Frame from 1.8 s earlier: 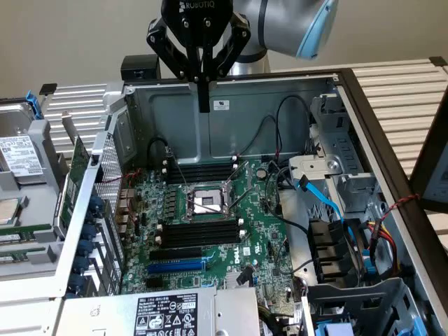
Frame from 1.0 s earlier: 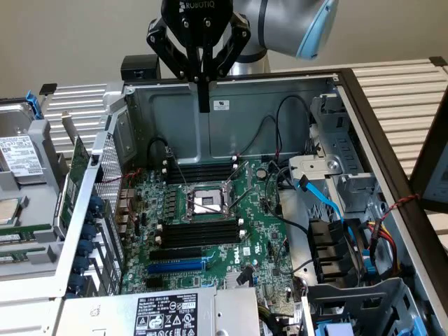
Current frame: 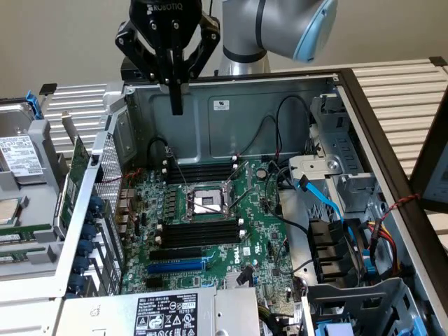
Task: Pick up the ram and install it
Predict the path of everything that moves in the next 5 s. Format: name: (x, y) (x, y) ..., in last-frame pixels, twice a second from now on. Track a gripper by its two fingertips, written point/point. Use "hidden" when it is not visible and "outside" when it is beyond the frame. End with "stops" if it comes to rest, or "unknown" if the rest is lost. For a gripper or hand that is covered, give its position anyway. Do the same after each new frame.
black Robotiq gripper: (175, 115)/(181, 115) (158, 116)/(164, 116) (142, 118)/(147, 117) (125, 119)/(131, 119) (108, 121)/(114, 120) (91, 122)/(97, 121) (74, 124)/(80, 123) (58, 126)/(63, 126) (41, 129)/(46, 128) (25, 133)/(30, 132) (9, 137)/(15, 136)

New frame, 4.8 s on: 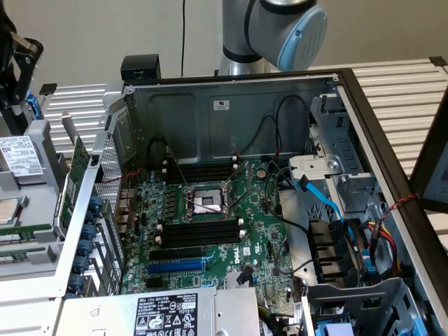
black Robotiq gripper: (15, 135)/(21, 134) (0, 141)/(6, 139) outside outside outside outside outside outside outside outside outside

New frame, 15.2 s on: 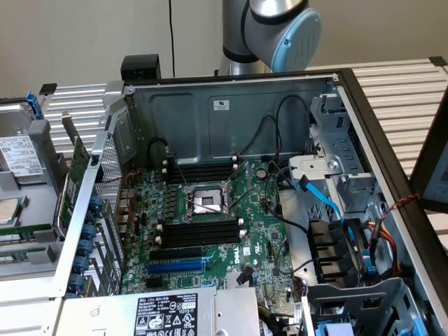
black Robotiq gripper: outside outside outside outside outside outside (0, 233)/(3, 213) (1, 241)/(6, 219) (3, 247)/(9, 224) (4, 253)/(11, 229) (5, 258)/(12, 233)

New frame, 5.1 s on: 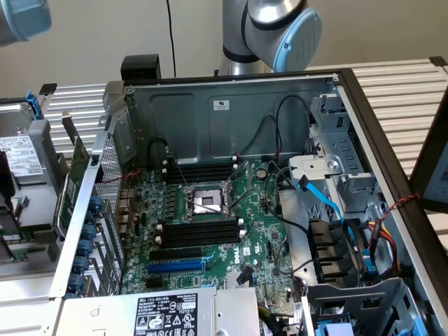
green RAM stick: (14, 256) (14, 256) (14, 256) (14, 256) (14, 256) (14, 252) (13, 246) (11, 233) (8, 218) (8, 205) (8, 195)
black Robotiq gripper: (6, 259)/(13, 234) (7, 263)/(14, 238) (9, 266)/(16, 242) (11, 267)/(18, 247) (17, 262)/(20, 253) (15, 254)/(17, 250) (8, 245)/(10, 241) (3, 234)/(5, 230) outside outside outside

